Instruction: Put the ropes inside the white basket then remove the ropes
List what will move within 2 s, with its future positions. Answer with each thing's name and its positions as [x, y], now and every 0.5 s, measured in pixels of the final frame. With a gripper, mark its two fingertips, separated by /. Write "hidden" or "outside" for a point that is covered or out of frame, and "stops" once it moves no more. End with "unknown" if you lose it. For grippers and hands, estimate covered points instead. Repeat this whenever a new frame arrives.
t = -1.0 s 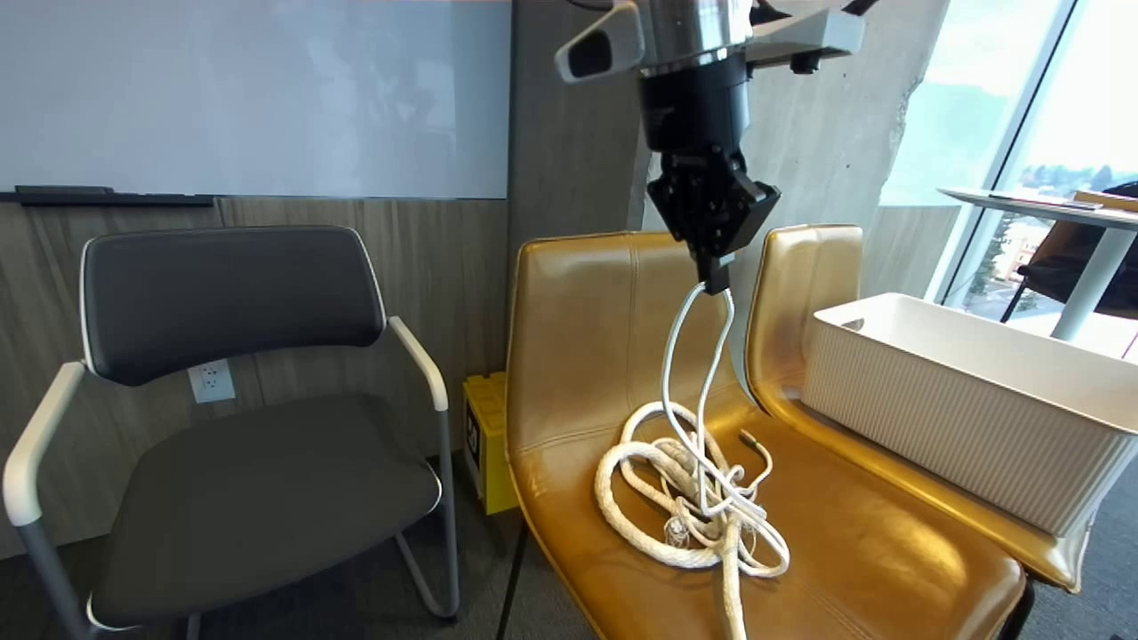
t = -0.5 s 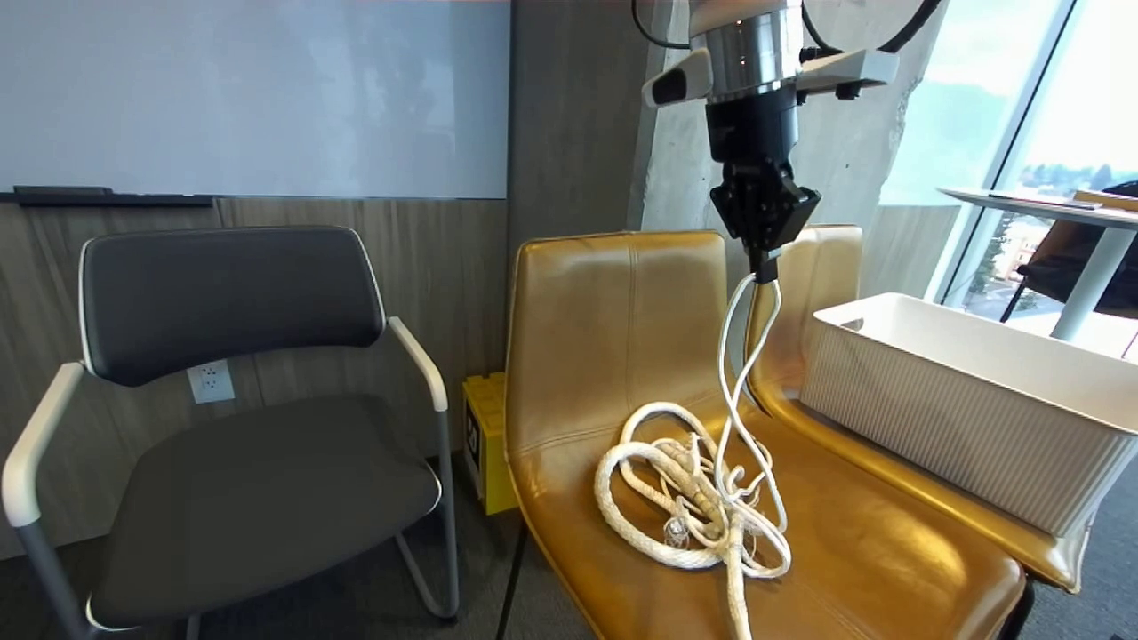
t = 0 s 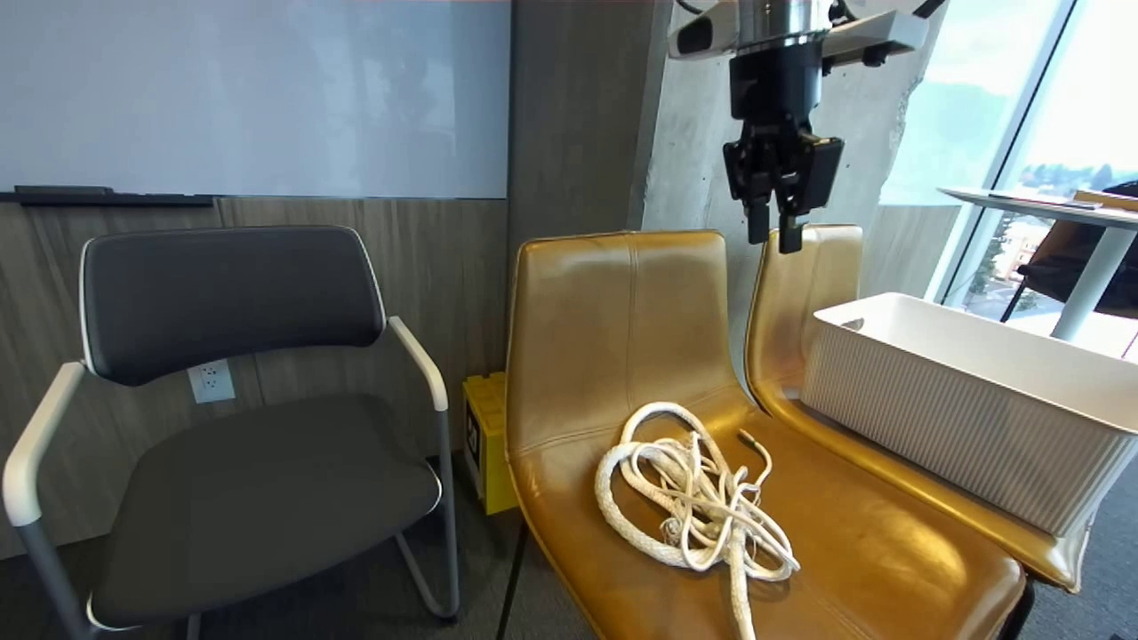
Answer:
gripper: [763, 240]/[792, 249] [861, 166]/[918, 174] [951, 171]/[1021, 182] [1000, 175]/[1077, 189] [999, 178]/[1077, 191]

